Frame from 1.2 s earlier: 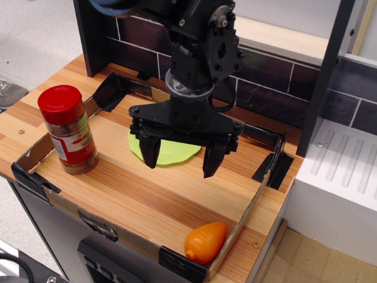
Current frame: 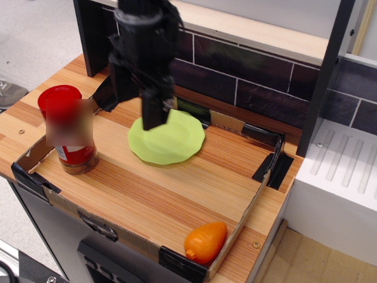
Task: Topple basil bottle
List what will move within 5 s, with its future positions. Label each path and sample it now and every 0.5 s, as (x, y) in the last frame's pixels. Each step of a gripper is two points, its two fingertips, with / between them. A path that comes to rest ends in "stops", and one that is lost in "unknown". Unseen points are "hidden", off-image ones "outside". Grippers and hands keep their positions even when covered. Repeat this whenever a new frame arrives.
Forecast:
basil bottle with red cap: (70, 131) (68, 130) (66, 130) (64, 129) (60, 128) (56, 126) (50, 132) (47, 140) (57, 148) (62, 147) (66, 155)
black robot gripper: (123, 100)/(153, 128) (106, 93)/(127, 125) (90, 87)/(101, 122) (75, 81)/(78, 120) (66, 81)/(66, 119) (57, 81)/(54, 119) (52, 86)/(45, 124) (52, 95)/(38, 133) (66, 109)/(45, 148) (79, 113)/(60, 152) (94, 124)/(81, 164)

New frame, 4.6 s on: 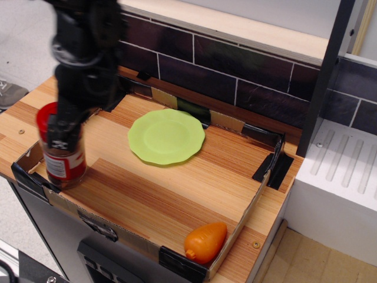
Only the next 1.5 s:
basil bottle with red cap: (62, 146) (67, 157) (72, 168) (77, 178)
black robot gripper: (82, 113)/(63, 153) (97, 126)/(85, 167) (112, 139)/(107, 181) (128, 152)/(129, 195)

